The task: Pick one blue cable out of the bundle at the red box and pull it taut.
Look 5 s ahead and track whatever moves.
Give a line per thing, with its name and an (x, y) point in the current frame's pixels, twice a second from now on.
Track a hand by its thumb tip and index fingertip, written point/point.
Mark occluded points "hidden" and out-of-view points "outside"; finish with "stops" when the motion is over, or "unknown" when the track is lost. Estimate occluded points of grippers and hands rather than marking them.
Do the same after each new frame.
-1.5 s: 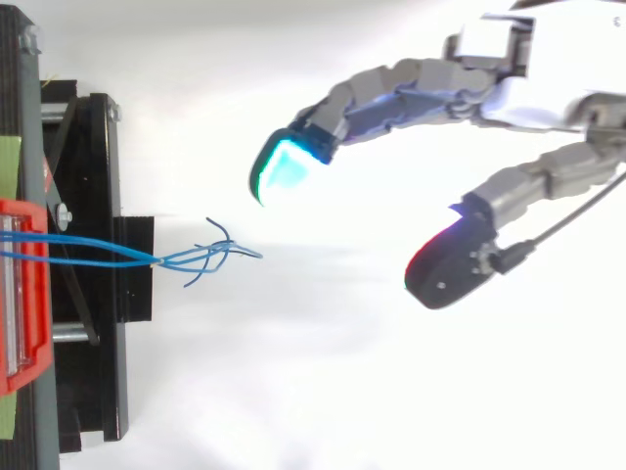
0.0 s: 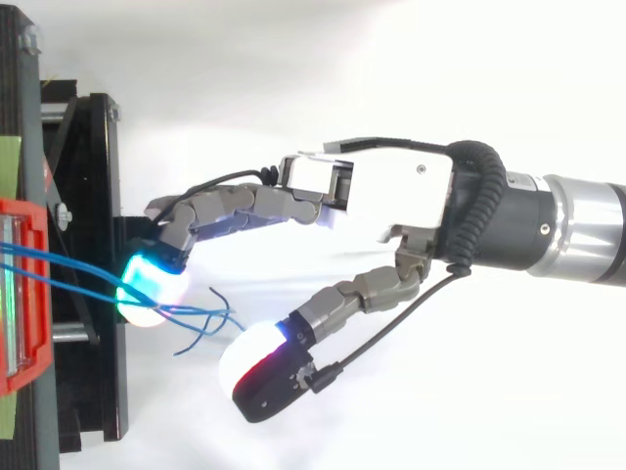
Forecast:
blue cable: (139, 294) (152, 295) (162, 307) (162, 311) (162, 310) (164, 307) (165, 304) (166, 301) (168, 295) (171, 290) (171, 289)
blue cable: (133, 291) (140, 289) (139, 297) (139, 301) (140, 300) (141, 296) (141, 293) (142, 290) (143, 285) (144, 281) (143, 278)
blue cable: (140, 305) (150, 304) (155, 312) (155, 314) (155, 314) (155, 311) (155, 308) (155, 305) (156, 299) (156, 292) (156, 291)
robot hand: (231, 391)/(139, 316) (213, 386)/(155, 328) (196, 372)/(152, 337) (181, 368)/(152, 344) (182, 370)/(156, 344) (181, 366)/(159, 342) (180, 362)/(162, 340) (179, 357)/(164, 339) (178, 352)/(165, 330) (177, 346)/(166, 322) (182, 354)/(163, 318)

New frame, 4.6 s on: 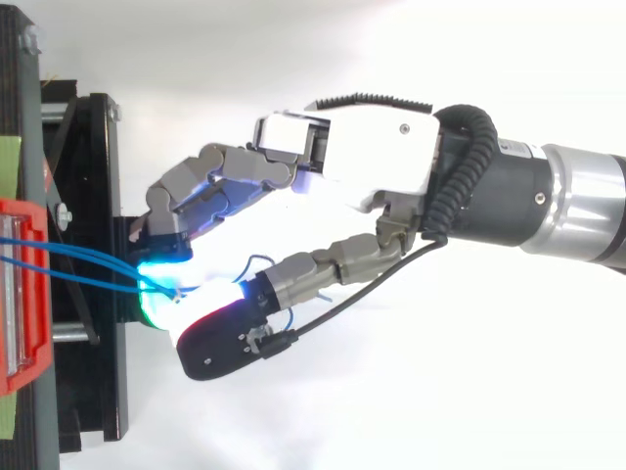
blue cable: (171, 289) (171, 288) (173, 280) (173, 275) stops
blue cable: (144, 280) (143, 277) (142, 278) (141, 282) (140, 285) (138, 289) (137, 292) (135, 295) (134, 296) (135, 296) (132, 302)
blue cable: (156, 291) (156, 290) (156, 290) (156, 294) (154, 299) (153, 304) (152, 308) (151, 312) (151, 313) (151, 314) (142, 336)
robot hand: (177, 345)/(166, 320) (181, 352)/(163, 318) (175, 346)/(163, 318) (177, 348)/(164, 318) (181, 355)/(164, 318) (185, 362)/(164, 318) (182, 360)/(163, 320) (175, 352)/(162, 323) (170, 348)/(161, 325) (171, 350)/(162, 323) (184, 359)/(164, 321)

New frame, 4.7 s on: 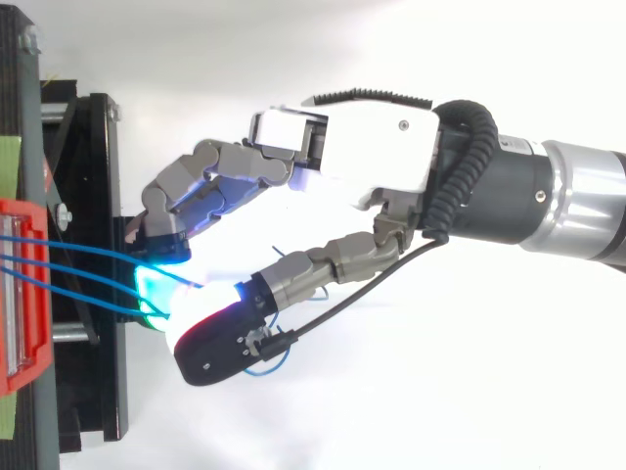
blue cable: (176, 278) (176, 273) (176, 273) (176, 270) (176, 268) (176, 261) (176, 262) (176, 263) (177, 260) (179, 235) (181, 221)
blue cable: (135, 296) (130, 305) (129, 310) (128, 311) (127, 310) (127, 309) (127, 309) (127, 309) (129, 301) (132, 294) (134, 289)
blue cable: (151, 314) (136, 351) (134, 349) (132, 347) (132, 346) (132, 346) (132, 346) (132, 346) (133, 344) (135, 336) (137, 331)
robot hand: (173, 352)/(163, 321) (191, 364)/(164, 320) (180, 353)/(162, 321) (170, 335)/(161, 319) (166, 327)/(160, 317) (162, 302)/(158, 314) (160, 311)/(158, 313) (160, 313)/(158, 314) (164, 309)/(164, 310) (214, 274)/(219, 269) (239, 257)/(246, 250)

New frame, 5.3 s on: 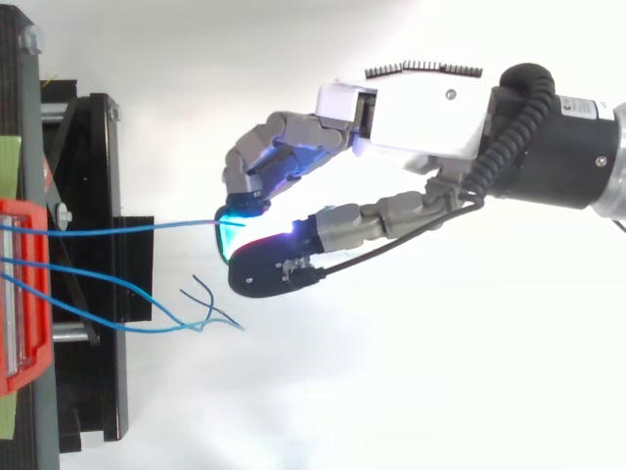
blue cable: (181, 224) (186, 236) (187, 239) (187, 236) (186, 231) (184, 221) (174, 193) (172, 191) (170, 180) (169, 175) (167, 170)
robot hand: (231, 264)/(238, 258) (180, 293)/(177, 285) (190, 321)/(173, 290) (184, 304)/(171, 291) (167, 263)/(170, 291) (176, 271)/(172, 277) (191, 256)/(181, 236) (196, 251)/(183, 227) (199, 233)/(186, 208) (201, 224)/(187, 198) (198, 207)/(180, 176)

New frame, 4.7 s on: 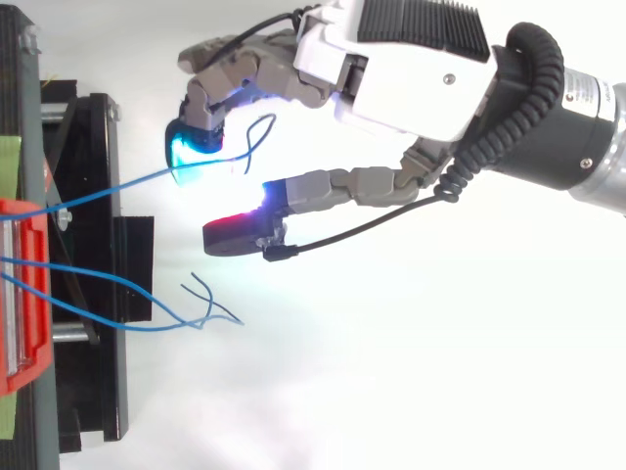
blue cable: (167, 170) (167, 170) (167, 170) (173, 184) (179, 198) (183, 204) (186, 197) stops
robot hand: (202, 214)/(188, 185) (195, 203)/(175, 169) (197, 198)/(177, 164) (205, 218)/(185, 184) (212, 239)/(194, 204) (219, 249)/(200, 212) (223, 244)/(205, 201) (226, 239)/(211, 195) (220, 222)/(216, 198) (219, 222)/(217, 201) (216, 213)/(218, 200)

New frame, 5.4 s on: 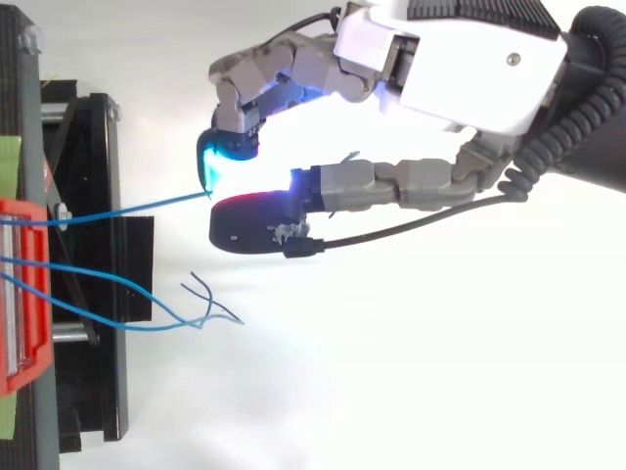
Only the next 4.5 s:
blue cable: (190, 197) (191, 208) (192, 230) (192, 240) (192, 243) (192, 244) (192, 243) (192, 246) stops
robot hand: (213, 206)/(218, 199) (218, 225)/(221, 214) (225, 254)/(228, 243) (228, 262)/(232, 254) (229, 269)/(231, 256) (231, 275)/(231, 259) (229, 272)/(233, 259) (227, 277)/(230, 267) (228, 279)/(231, 271) (230, 279)/(232, 272)

